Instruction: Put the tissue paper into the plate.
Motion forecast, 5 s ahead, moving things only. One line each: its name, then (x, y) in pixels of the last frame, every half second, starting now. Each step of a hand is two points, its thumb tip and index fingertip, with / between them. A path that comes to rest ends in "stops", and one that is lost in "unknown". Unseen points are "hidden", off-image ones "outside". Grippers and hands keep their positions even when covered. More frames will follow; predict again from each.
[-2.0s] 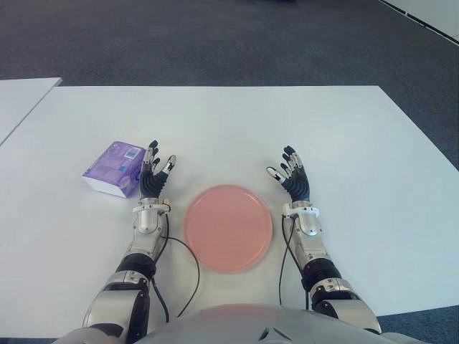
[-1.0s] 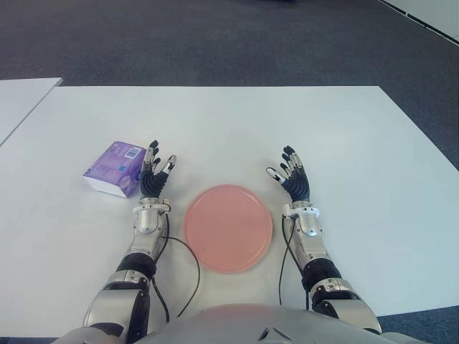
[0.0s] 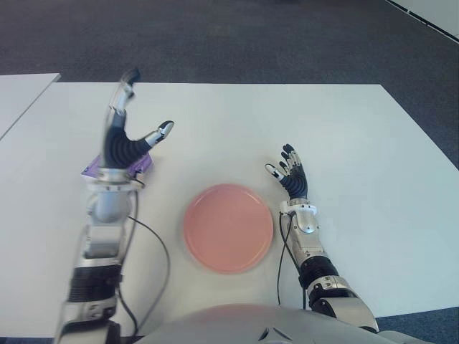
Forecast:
purple tissue pack: (118, 168) (118, 168) (118, 168) (118, 168) (118, 168) (119, 169) (120, 169) (122, 171) (126, 173) (128, 173) (131, 168)
left robot hand: (172, 123)/(136, 70) (148, 110)/(112, 38) (131, 98)/(87, 30) (134, 105)/(94, 43) (138, 132)/(107, 95) (143, 166)/(118, 138) (145, 180)/(123, 155) (147, 183)/(124, 158) (150, 184)/(127, 158) (151, 188)/(129, 159) (155, 183)/(135, 156)
right robot hand: (266, 166)/(287, 145) (265, 164)/(285, 146) (263, 164)/(285, 146) (263, 164)/(284, 146) (261, 164)/(281, 145) (259, 165)/(278, 144) stops

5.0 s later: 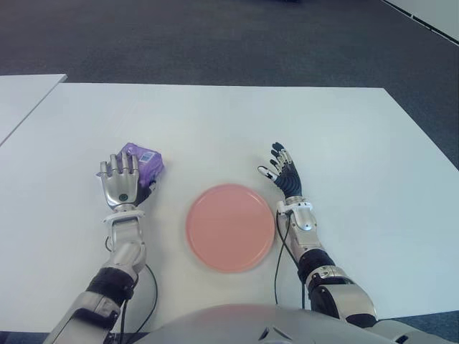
purple tissue pack: (131, 168) (134, 167) (137, 167) (140, 169) (147, 167) (150, 162) (153, 161) (156, 161) (153, 153) (151, 125) (153, 109)
left robot hand: (155, 183)/(135, 156) (156, 181)/(141, 156) (157, 183)/(143, 157) (159, 187)/(144, 159) (162, 180)/(145, 155) (166, 167)/(145, 148) (170, 163)/(151, 145) (174, 160)/(155, 143) (172, 148)/(151, 132) (171, 123)/(150, 101) (175, 108)/(154, 82)
right robot hand: (259, 168)/(275, 143) (263, 168)/(279, 144) (264, 170)/(282, 145) (266, 171)/(284, 146) (267, 173)/(285, 148) (266, 173)/(284, 148) (265, 173)/(283, 148) (265, 173)/(283, 147) (266, 171)/(283, 145) (268, 169)/(286, 144) (269, 167)/(288, 144)

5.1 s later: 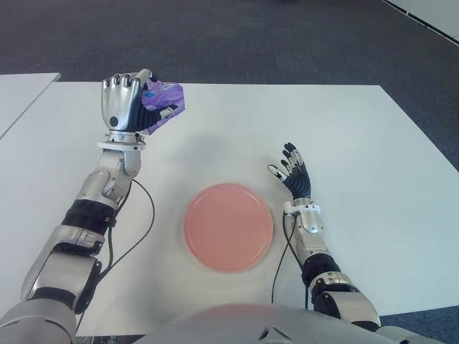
purple tissue pack: (154, 107) (159, 103) (196, 110) (219, 152) (230, 178) (229, 199) (226, 211) (224, 213) (223, 211) (224, 207) (226, 208)
left robot hand: (176, 107)/(156, 80) (181, 104)/(162, 75) (216, 119)/(204, 84) (234, 166)/(231, 129) (243, 197)/(244, 155) (242, 220)/(246, 178) (238, 233)/(245, 194) (236, 234)/(241, 198) (235, 229)/(239, 197) (236, 224)/(241, 193) (238, 226)/(243, 194)

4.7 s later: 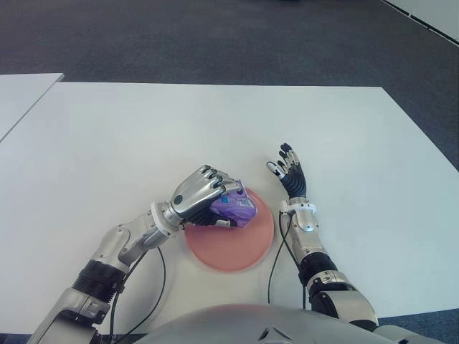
left robot hand: (237, 224)/(242, 192) (239, 228)/(245, 195) (237, 232)/(255, 183) (235, 236)/(258, 183) (234, 237)/(257, 183) (233, 228)/(253, 172) (235, 211)/(247, 148) (225, 187)/(233, 125) (170, 106)/(160, 67) (150, 88)/(135, 69) (155, 99)/(135, 82)

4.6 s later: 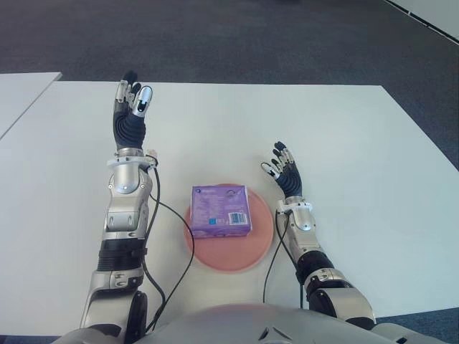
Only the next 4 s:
left robot hand: (148, 88)/(133, 72) (157, 101)/(136, 84) (167, 114)/(139, 96) (174, 131)/(146, 112) (180, 149)/(155, 131) (183, 161)/(160, 143) (186, 167)/(164, 148) (188, 171)/(167, 152) (189, 172)/(168, 153)

